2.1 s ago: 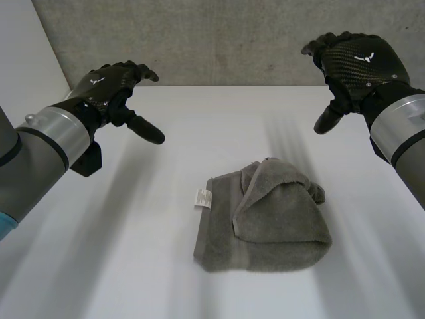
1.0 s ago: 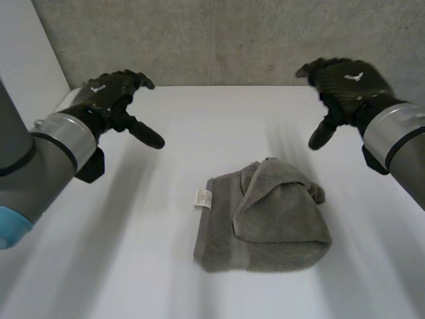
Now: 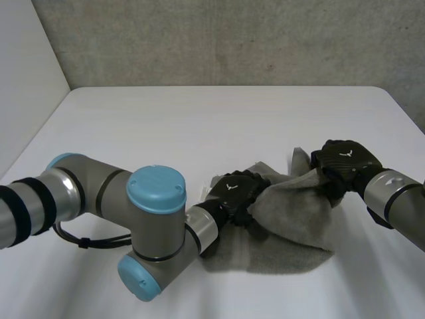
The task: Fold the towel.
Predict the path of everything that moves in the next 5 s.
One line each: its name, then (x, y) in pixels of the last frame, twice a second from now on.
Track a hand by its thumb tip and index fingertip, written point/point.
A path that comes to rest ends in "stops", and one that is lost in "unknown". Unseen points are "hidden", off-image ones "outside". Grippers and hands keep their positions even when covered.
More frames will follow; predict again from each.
gray towel: (271, 215) (251, 190) (231, 164) (243, 191) (247, 187) (248, 188) (249, 189) (250, 189) (248, 188) (242, 183) (239, 183)
left robot hand: (264, 238)/(269, 184) (217, 203)/(222, 167) (171, 167)/(176, 150) (180, 229)/(189, 191) (185, 227)/(196, 183) (195, 227)/(204, 184) (215, 225)/(223, 186) (223, 233)/(231, 192) (214, 220)/(221, 187) (187, 185)/(194, 165) (173, 179)/(181, 155)
right robot hand: (329, 194)/(314, 169) (312, 182)/(296, 157) (296, 170)/(277, 145) (300, 226)/(281, 203) (329, 198)/(316, 173) (328, 199)/(320, 175) (330, 199)/(325, 174) (333, 196)/(330, 173) (331, 196)/(327, 172) (320, 181)/(311, 157) (304, 174)/(289, 150)

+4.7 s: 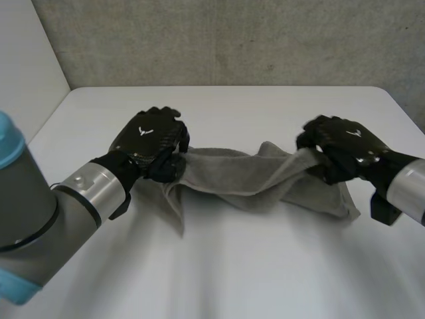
gray towel: (239, 181) (238, 185) (238, 189) (239, 189) (236, 189) (235, 190) (234, 192) (235, 174) (237, 143) (223, 78) (226, 144)
left robot hand: (178, 169)/(184, 152) (170, 185)/(179, 157) (163, 200)/(175, 162) (182, 195)/(182, 169) (162, 180)/(162, 160) (136, 173)/(136, 157) (127, 178)/(127, 163) (132, 153)/(132, 138) (136, 108)/(136, 90) (123, 62)/(127, 45) (131, 161)/(132, 140)
right robot hand: (313, 171)/(299, 146) (297, 176)/(282, 153) (281, 180)/(265, 160) (274, 185)/(260, 166) (290, 191)/(270, 167) (315, 224)/(285, 192) (310, 225)/(278, 198) (307, 168)/(283, 146) (320, 95)/(306, 73) (340, 59)/(326, 33) (329, 167)/(311, 144)

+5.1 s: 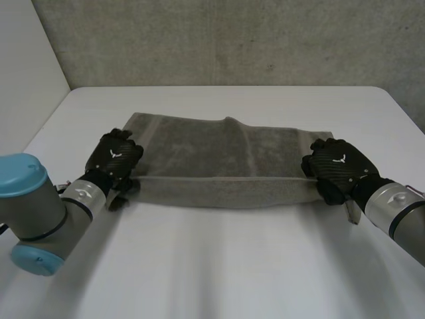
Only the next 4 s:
gray towel: (228, 165) (234, 159) (233, 160) (232, 161) (232, 162) (232, 162) (233, 167) (234, 172) (235, 175)
left robot hand: (135, 187)/(135, 165) (120, 191)/(116, 167) (112, 182)/(114, 161) (104, 173)/(109, 154) (96, 164)/(100, 146) (88, 156)/(92, 138) (103, 155)/(108, 138) (118, 154)/(125, 138) (127, 153)/(135, 138)
right robot hand: (325, 195)/(307, 173) (348, 177)/(337, 161) (345, 190)/(332, 174) (351, 191)/(337, 175) (371, 174)/(358, 159) (392, 157)/(380, 144) (373, 155)/(360, 140) (354, 154)/(341, 137) (343, 153)/(329, 135)

